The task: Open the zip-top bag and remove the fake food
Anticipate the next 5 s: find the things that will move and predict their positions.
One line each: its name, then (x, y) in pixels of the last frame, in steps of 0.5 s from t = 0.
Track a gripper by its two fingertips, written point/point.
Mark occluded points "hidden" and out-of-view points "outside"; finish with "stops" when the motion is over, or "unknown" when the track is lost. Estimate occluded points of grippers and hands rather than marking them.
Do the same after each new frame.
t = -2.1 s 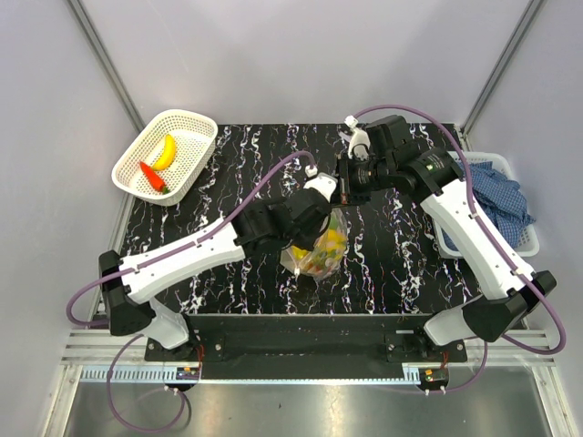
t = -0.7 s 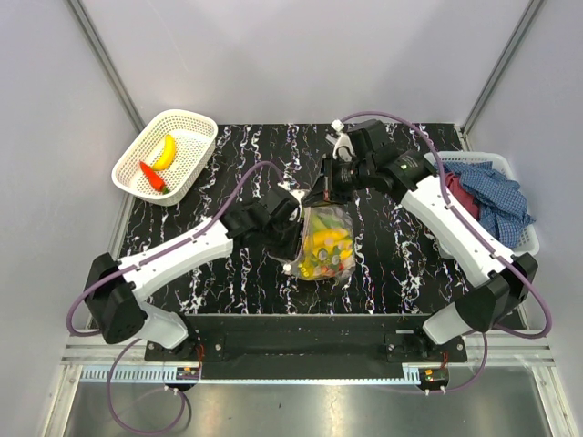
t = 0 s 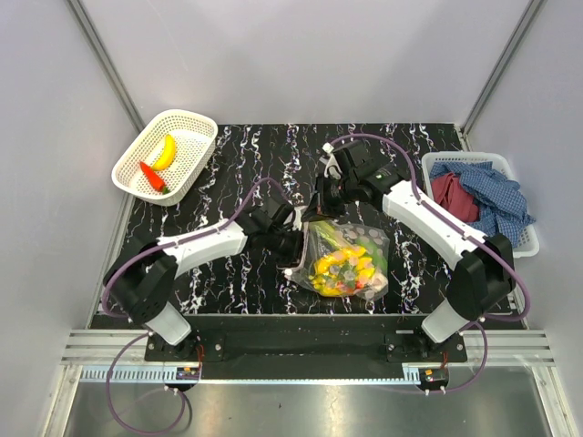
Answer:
clear dotted zip-top bag: (341, 259) (348, 265) (351, 266) (352, 267) (352, 267) (351, 266) (349, 263) (349, 262) (349, 267) (346, 270) (345, 272)
bunch of yellow bananas: (342, 270) (349, 277) (352, 280) (354, 282) (353, 282) (349, 279) (342, 272) (338, 261) (332, 258) (319, 266) (313, 271)
pale green celery stalk: (347, 255) (354, 259) (355, 260) (356, 261) (356, 262) (355, 261) (353, 260) (355, 262) (359, 268) stops
small red tomatoes with leaves: (346, 281) (354, 289) (358, 291) (359, 291) (359, 291) (353, 289) (345, 289) (342, 289) hidden hidden hidden
green cucumber-like vegetable: (373, 254) (386, 263) (390, 266) (391, 266) (387, 263) (383, 262) (383, 266) (387, 270) stops
robot's left gripper: (305, 272)/(314, 272) (314, 281)/(318, 280) (316, 283)/(322, 282) (317, 284)/(324, 283) (316, 286)/(325, 284) (317, 285)/(328, 282) (316, 276)/(317, 275) (316, 253)/(318, 253) (305, 253)/(306, 253) (288, 263)/(289, 263) (285, 269)/(286, 269)
robot's right gripper: (303, 220)/(303, 220) (306, 226)/(306, 226) (317, 217)/(335, 222) (378, 264)/(386, 268) (395, 274)/(398, 275) (385, 277)/(387, 278) (376, 262)/(386, 267) (336, 206)/(354, 216) (310, 209)/(330, 216) (300, 227)/(321, 229) (290, 238)/(311, 238)

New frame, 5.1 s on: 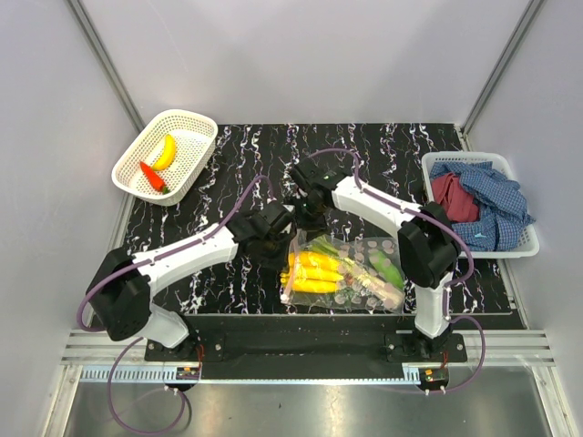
clear dotted zip-top bag: (344, 272) (326, 248) (308, 223) (311, 225) (318, 228) stops
bunch of yellow bananas: (312, 272) (299, 245) (285, 217) (249, 187) (206, 151) (185, 140) (176, 148) (166, 156) stops
pale green celery stalk: (357, 270) (337, 250) (316, 229) (314, 234) (316, 232) (315, 231) (314, 230) stops
small red tomatoes with leaves: hidden hidden hidden (298, 238) (304, 241) (306, 242) (305, 242) (304, 242) (305, 244) stops
green cucumber-like vegetable: (387, 270) (363, 250) (339, 229) (332, 237) (336, 243) (335, 242) (332, 239) (330, 236) (329, 236) (324, 234) (320, 234)
robot's left gripper: (285, 269)/(287, 269) (281, 270)/(282, 270) (262, 221)/(263, 221) (228, 194)/(230, 194) (181, 166)/(182, 165) (162, 149)/(162, 147) (149, 166)/(157, 147) (250, 162)/(272, 152) (273, 201)/(298, 202) (288, 210)/(288, 210) (292, 209)/(294, 208)
robot's right gripper: (289, 241)/(307, 240) (294, 247)/(294, 247) (269, 192)/(269, 192) (294, 185)/(294, 185) (307, 186)/(307, 186) (309, 189)/(309, 189) (307, 187)/(307, 187) (308, 193)/(308, 193) (310, 198)/(310, 198) (318, 203)/(337, 203) (328, 221)/(328, 221)

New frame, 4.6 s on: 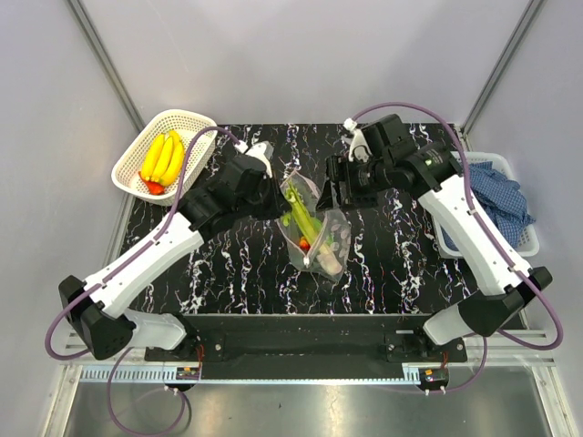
clear dotted zip-top bag: (315, 229) (316, 228) (316, 228) (316, 230) (316, 232) (316, 232) (319, 234) (324, 237) (326, 238) (320, 231) (304, 215)
pale green celery stalk: (312, 229) (311, 230) (312, 232) (313, 235) (313, 237) (315, 237) (319, 237) (322, 239) (324, 239) (319, 228) (306, 202)
small red tomatoes with leaves: (306, 246) (307, 247) (308, 248) (308, 249) (308, 249) (309, 250) (315, 252) (321, 258) (324, 261) (314, 253) (290, 237)
green cucumber-like vegetable: (322, 234) (319, 234) (319, 234) (319, 234) (320, 234) (322, 235) (331, 240) (339, 244) (342, 248) (331, 245) (302, 233)
robot's left gripper: (291, 208)/(291, 208) (288, 205)/(298, 205) (302, 182)/(313, 184) (294, 194)/(308, 198) (288, 195)/(308, 202) (278, 193)/(300, 203) (279, 205)/(298, 212) (281, 196)/(301, 199) (302, 195)/(303, 195) (308, 195)/(308, 195) (319, 203)/(319, 203)
robot's right gripper: (318, 209)/(341, 208) (327, 220)/(327, 220) (326, 220)/(326, 220) (326, 219)/(326, 219) (324, 218)/(324, 218) (324, 218)/(324, 218) (323, 218)/(323, 218) (323, 219)/(323, 219) (323, 220)/(323, 220) (325, 220)/(325, 220) (333, 211)/(333, 211)

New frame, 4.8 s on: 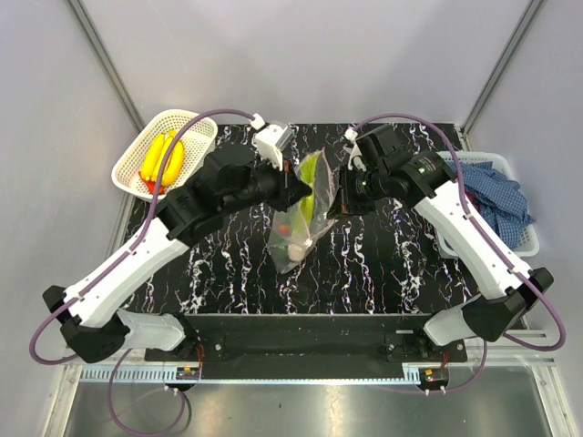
clear dotted zip-top bag: (302, 212) (308, 223) (313, 233) (313, 233) (313, 232) (316, 226) stops
pale green celery stalk: (302, 207) (313, 192) (323, 178) (289, 122) (241, 62) (212, 63) (205, 72) (204, 96) (187, 125) (165, 154) (163, 177)
small red tomatoes with leaves: (286, 232) (298, 249) (310, 265) (312, 266) (312, 265) (315, 259) stops
green cucumber-like vegetable: (299, 228) (310, 245) (321, 263) (323, 263) (324, 262) (328, 257) stops
robot's left gripper: (312, 190)/(312, 190) (326, 219)/(326, 219) (320, 151)/(320, 151) (276, 66)/(276, 66) (221, 19)/(221, 19) (189, 35)/(189, 35) (186, 47)/(186, 47) (186, 56)/(186, 56) (184, 104)/(184, 104) (152, 140)/(152, 140) (146, 180)/(168, 160)
robot's right gripper: (330, 216)/(330, 216) (332, 206)/(332, 206) (335, 221)/(335, 221) (334, 221)/(334, 221) (335, 221)/(335, 221) (336, 210)/(336, 210) (344, 209)/(344, 209) (343, 211)/(343, 211) (341, 211)/(341, 211) (337, 213)/(337, 213) (333, 214)/(333, 214)

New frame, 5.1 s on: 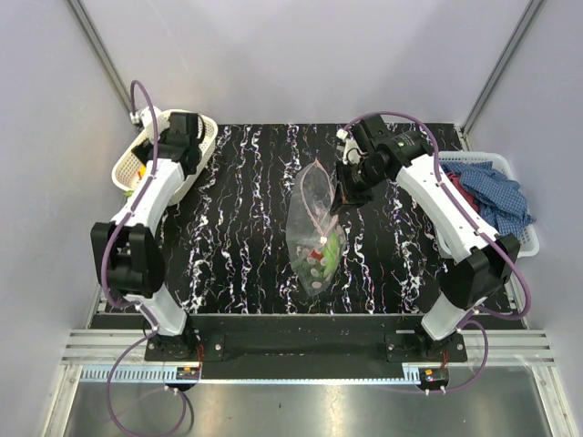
clear dotted zip-top bag: (315, 228) (316, 226) (314, 227) (313, 228) (311, 236) (294, 232) (299, 247) (301, 252) (300, 251) (297, 243) (295, 235)
small red tomatoes with leaves: (313, 259) (313, 256) (312, 255) (314, 253) (317, 257) (296, 250) (302, 255) (302, 257) (302, 250) (304, 235) (308, 216)
green cucumber-like vegetable: (330, 254) (332, 251) (330, 248) (328, 247) (332, 247) (310, 243) (315, 251) (316, 257) (315, 256) (309, 251) (287, 252)
robot's left gripper: (154, 168)/(176, 148) (267, 154)/(295, 151) (309, 189)/(314, 189) (310, 202)/(311, 201) (292, 221)/(295, 222) (300, 235)/(305, 235) (293, 244)/(302, 245) (290, 255)/(304, 258) (294, 258)/(294, 258) (307, 235)/(307, 235) (306, 214)/(306, 214)
robot's right gripper: (333, 214)/(333, 214) (331, 207)/(331, 207) (323, 206)/(323, 206) (315, 204)/(315, 204) (307, 201)/(307, 201) (308, 219)/(308, 219) (317, 221)/(317, 221) (320, 232)/(320, 232) (324, 243)/(324, 243) (319, 216)/(319, 216) (326, 210)/(326, 210)

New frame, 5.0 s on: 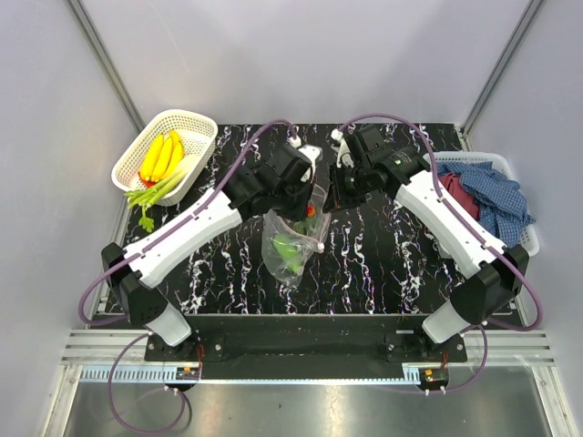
clear dotted zip-top bag: (295, 235) (302, 229) (306, 229) (312, 229) (314, 228) (310, 229) (308, 231) (311, 236) (316, 243) (321, 245) (324, 240)
small red tomatoes with leaves: (308, 218) (289, 168) (225, 126) (193, 123) (187, 136) stops
green cucumber-like vegetable: (287, 252) (292, 247) (299, 247) (313, 248) (317, 244) (316, 244) (315, 244) (316, 246) (322, 248) (328, 250) (327, 244)
robot's left gripper: (306, 214)/(306, 214) (277, 154)/(277, 154) (215, 117)/(215, 117) (175, 118)/(178, 109) (206, 150)/(213, 136) (284, 175)/(295, 172) (312, 196)/(314, 195) (312, 226)/(318, 225) (313, 236)/(324, 235) (320, 243)/(336, 242) (321, 240)/(332, 242)
robot's right gripper: (326, 210)/(326, 210) (337, 211)/(337, 211) (338, 212)/(338, 212) (340, 209)/(340, 209) (338, 210)/(338, 210) (330, 208)/(330, 208) (325, 210)/(325, 210) (329, 218)/(329, 218) (336, 224)/(336, 224) (340, 230)/(340, 230) (344, 232)/(344, 232)

